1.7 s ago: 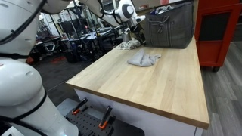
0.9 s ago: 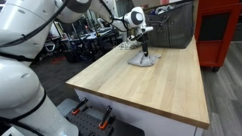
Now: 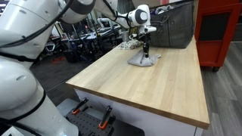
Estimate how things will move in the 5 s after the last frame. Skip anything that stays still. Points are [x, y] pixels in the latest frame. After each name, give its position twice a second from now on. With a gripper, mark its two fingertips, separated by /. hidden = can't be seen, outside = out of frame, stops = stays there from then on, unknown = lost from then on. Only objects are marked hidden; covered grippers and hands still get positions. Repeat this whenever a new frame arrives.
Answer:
grey cloth: [143, 59] [143, 59] [143, 59] [143, 59] [143, 59] [143, 59] [143, 59] [143, 59] [143, 59] [144, 57] [147, 56]
gripper: [147, 57]/[147, 57] [147, 58]/[147, 57] [147, 57]/[147, 57] [151, 53]/[151, 53] [149, 55]/[150, 54] [144, 57]/[149, 56] [144, 59]/[149, 58] [146, 60]/[150, 59] [148, 59]/[149, 59] [149, 56]/[150, 56] [153, 50]/[154, 50]

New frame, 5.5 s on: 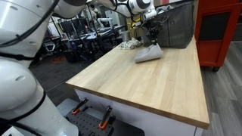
gripper: [156, 45]/[156, 45] [149, 45]/[149, 45] [150, 45]/[150, 45] [154, 49]/[154, 49] [156, 47]/[156, 47] [155, 46]/[156, 46] [154, 47]/[156, 46] [151, 42]/[155, 39] [146, 46]/[148, 43] [148, 46]/[149, 43] [147, 41]/[145, 38]

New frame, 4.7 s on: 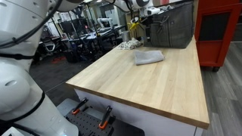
grey cloth: [149, 57] [149, 57] [149, 57] [149, 57] [147, 58] [146, 59] [142, 61] [125, 64] [116, 66] stops
gripper: [149, 42]/[149, 38] [144, 44]/[142, 42] [142, 54]/[142, 54] [144, 58]/[144, 58] [144, 61]/[144, 61] [144, 61]/[144, 61] [137, 64]/[137, 64] [118, 67]/[118, 67] [110, 69]/[110, 69] [118, 56]/[118, 56] [124, 43]/[123, 43]

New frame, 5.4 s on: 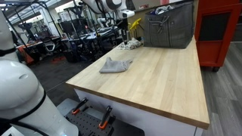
gripper: [126, 44]/[126, 44] [128, 52]/[128, 52] [128, 52]/[126, 50] [127, 54]/[124, 51] [127, 59]/[124, 57] [126, 61]/[123, 58] [124, 60]/[122, 57] [124, 61]/[121, 59] [123, 62]/[121, 59] [123, 63]/[121, 61] [122, 63]/[122, 63]

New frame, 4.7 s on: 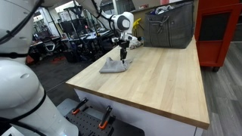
gripper: [123, 63]/[122, 62] [122, 63]/[122, 63] [125, 59]/[125, 59] [130, 55]/[130, 55] [131, 52]/[131, 52] [132, 50]/[129, 49] [131, 46]/[126, 45] [128, 45]/[121, 44] [124, 46]/[116, 46] [121, 39]/[112, 39] [118, 29]/[108, 30]

